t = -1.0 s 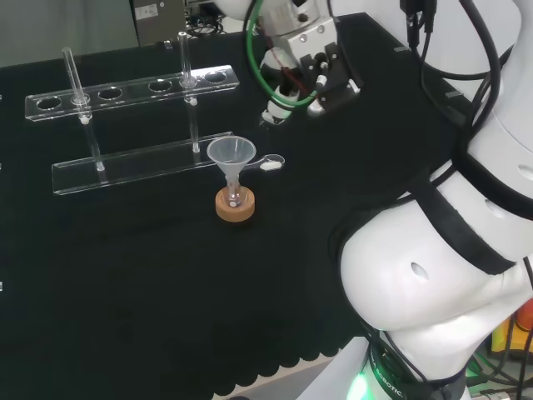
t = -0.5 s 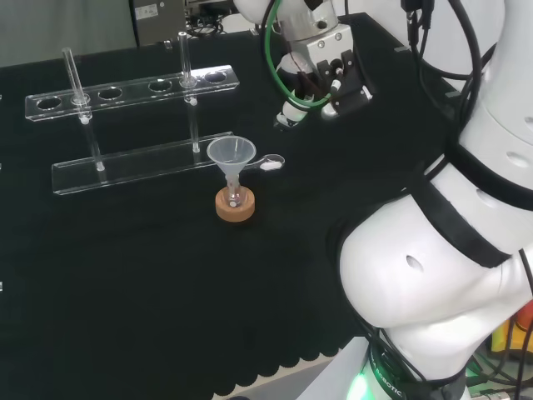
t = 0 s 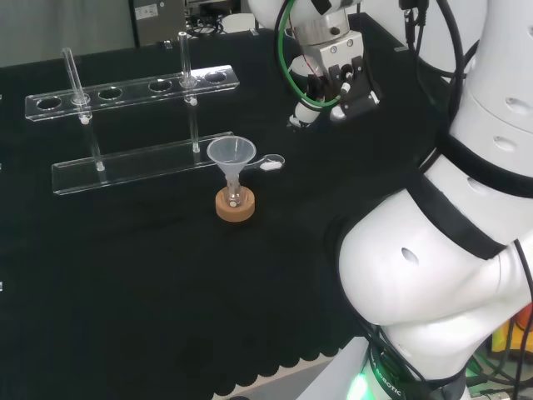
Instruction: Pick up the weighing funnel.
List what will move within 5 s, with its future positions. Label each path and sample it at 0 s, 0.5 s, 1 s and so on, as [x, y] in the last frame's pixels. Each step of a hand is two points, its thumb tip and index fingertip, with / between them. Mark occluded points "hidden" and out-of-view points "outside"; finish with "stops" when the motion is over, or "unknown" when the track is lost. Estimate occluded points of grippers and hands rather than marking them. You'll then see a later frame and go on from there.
five-fingered robot hand: [291, 128]/[288, 93] [291, 138]/[289, 103] [284, 149]/[282, 115] [278, 160]/[276, 126] [273, 166]/[272, 133] [270, 169]/[270, 138] [268, 171]/[268, 141] [267, 173]/[267, 143] [267, 173]/[267, 144] [268, 174]/[268, 146] [268, 176]/[268, 149]

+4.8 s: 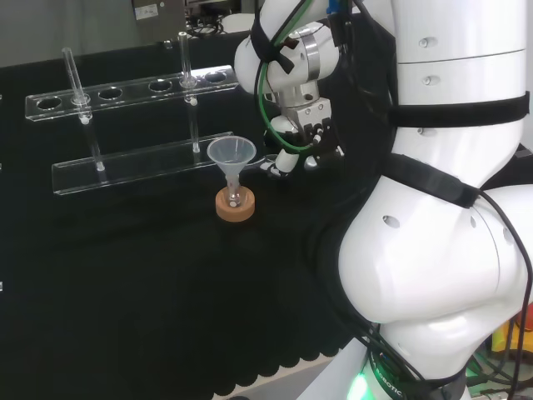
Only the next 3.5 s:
glass weighing funnel with white powder: [263, 163] [263, 163] [263, 163] [262, 163] [261, 164] [262, 160] [265, 152] [274, 135]
five-fingered robot hand: [268, 175]/[268, 148] [268, 177]/[268, 150] [266, 178]/[266, 152] [266, 178]/[267, 153] [265, 178]/[266, 154] [266, 173]/[266, 151] [271, 164]/[271, 142] [281, 149]/[281, 126]

